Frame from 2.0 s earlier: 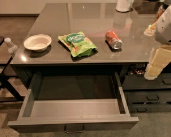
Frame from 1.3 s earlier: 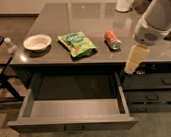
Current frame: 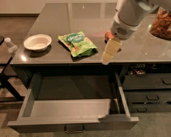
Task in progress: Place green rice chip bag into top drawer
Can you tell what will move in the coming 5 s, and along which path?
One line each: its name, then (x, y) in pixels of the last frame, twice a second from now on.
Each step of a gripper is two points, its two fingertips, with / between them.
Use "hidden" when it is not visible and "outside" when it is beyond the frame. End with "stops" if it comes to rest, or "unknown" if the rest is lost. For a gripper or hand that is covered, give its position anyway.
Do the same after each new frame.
robot gripper: (105, 63)/(113, 32) (97, 59)/(105, 29) (90, 56)/(99, 29) (85, 55)/(94, 29) (80, 54)/(89, 29) (75, 53)/(85, 29) (74, 53)/(84, 31) (74, 53)/(85, 33) (76, 51)/(87, 38) (77, 52)/(87, 42) (77, 54)/(84, 46)

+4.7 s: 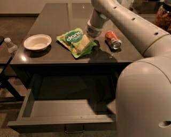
green rice chip bag: (77, 43) (77, 40) (77, 38) (78, 38) (79, 37) (80, 36) (80, 37) (80, 37) (80, 39) (81, 43) (82, 45)
robot gripper: (78, 52)/(86, 43) (78, 53)/(83, 48) (79, 53)/(81, 50) (80, 52)/(82, 49) (82, 50)/(84, 48) (83, 50)/(85, 47) (83, 52)/(85, 49) (83, 52)/(85, 49) (85, 55)/(86, 52) (87, 59)/(88, 56) (88, 61)/(89, 58)

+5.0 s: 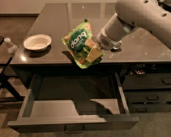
green rice chip bag: (82, 45) (81, 46) (83, 57) (86, 67) (89, 71) (88, 84) (88, 100) (87, 99) (83, 97) (80, 95) (79, 93)
robot gripper: (88, 61)/(89, 58) (88, 62)/(89, 60) (90, 74)/(91, 71) (92, 85)/(94, 82) (95, 89)/(96, 86) (94, 102)/(95, 99) (93, 117)/(94, 113) (91, 115)/(92, 112) (87, 111)/(88, 109) (83, 108)/(85, 105) (82, 106)/(83, 103)

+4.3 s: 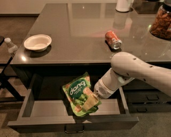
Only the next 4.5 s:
green rice chip bag: (81, 95) (79, 94) (78, 92) (77, 92) (75, 93) (74, 95) (74, 97) (74, 96) (75, 96) (76, 96)
robot gripper: (84, 109)/(85, 106) (82, 106)/(84, 104) (81, 104)/(82, 102) (79, 103)/(81, 101) (78, 105)/(79, 103) (77, 107)/(78, 105) (76, 109)/(78, 107) (77, 109)/(78, 106) (75, 110)/(80, 101) (74, 112)/(81, 96)

